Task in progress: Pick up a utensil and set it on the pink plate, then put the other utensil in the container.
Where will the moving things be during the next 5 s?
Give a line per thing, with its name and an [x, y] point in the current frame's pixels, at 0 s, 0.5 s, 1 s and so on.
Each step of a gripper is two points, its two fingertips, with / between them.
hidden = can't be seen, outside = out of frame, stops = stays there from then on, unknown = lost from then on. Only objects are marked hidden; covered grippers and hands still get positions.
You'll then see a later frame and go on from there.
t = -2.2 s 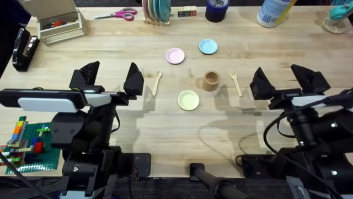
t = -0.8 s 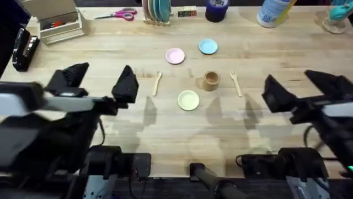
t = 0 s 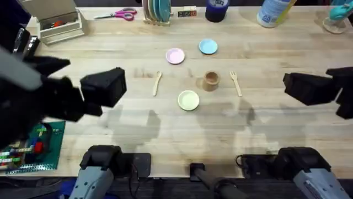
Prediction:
wooden spoon: [157, 83] [157, 83] [157, 83] [157, 83] [157, 83] [157, 83] [157, 83] [157, 83] [157, 83] [157, 78] [157, 65]
robot's left gripper: [69, 61]/[115, 67] [89, 55]/[127, 62] [111, 61]/[142, 65] [129, 64]/[156, 69] [138, 74]/[162, 78] [145, 76]/[167, 81] [146, 78]/[169, 82] [146, 78]/[168, 82] [146, 79]/[165, 82] [157, 81]/[157, 81] [158, 69]/[158, 69]
robot's right gripper: [289, 73]/[329, 70] [282, 71]/[319, 68] stops

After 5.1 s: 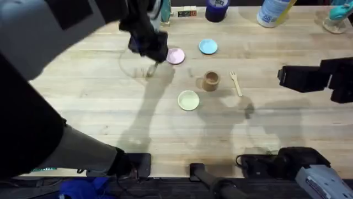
wooden spoon: [157, 62] [164, 55] [172, 48] [175, 51] stops
robot's left gripper: [158, 60]/[158, 60] [171, 32]/[171, 32] [176, 43]/[176, 43] [177, 50]/[177, 50] [171, 48]/[182, 51] [165, 44]/[187, 49] [156, 33]/[182, 40] [142, 37]/[172, 47] [119, 59]/[153, 73] [124, 72]/[156, 89] [126, 80]/[156, 104]

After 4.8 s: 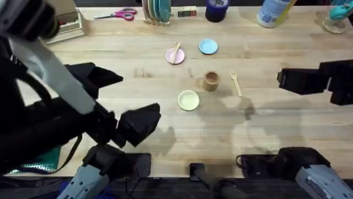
wooden fork: [236, 83] [236, 83] [236, 83] [236, 83] [236, 83] [236, 83] [236, 83] [237, 83] [239, 83] [238, 82] [243, 69]
robot's right gripper: [282, 73]/[319, 71] [282, 73]/[318, 71] [269, 77]/[301, 77] [239, 77]/[264, 74] [226, 80]/[247, 75] [226, 84]/[246, 79] [228, 85]/[250, 80] [232, 84]/[249, 79] [238, 81]/[238, 81] [238, 82]/[238, 81] [242, 71]/[242, 71]

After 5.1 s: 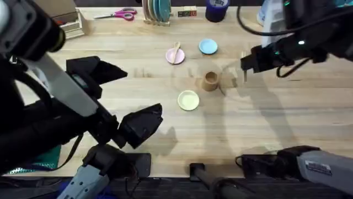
wooden fork: [244, 66] [244, 44] [217, 47] [220, 49] [207, 61] [208, 64] [208, 69] [208, 72] stops
robot's right gripper: [244, 66]/[244, 66] [244, 44]/[244, 44] [217, 48]/[217, 48] [220, 51]/[220, 51] [209, 63]/[209, 63] [209, 64]/[209, 64] [209, 69]/[209, 69] [212, 70]/[212, 70] [212, 72]/[212, 67] [215, 70]/[219, 55] [226, 55]/[237, 43]

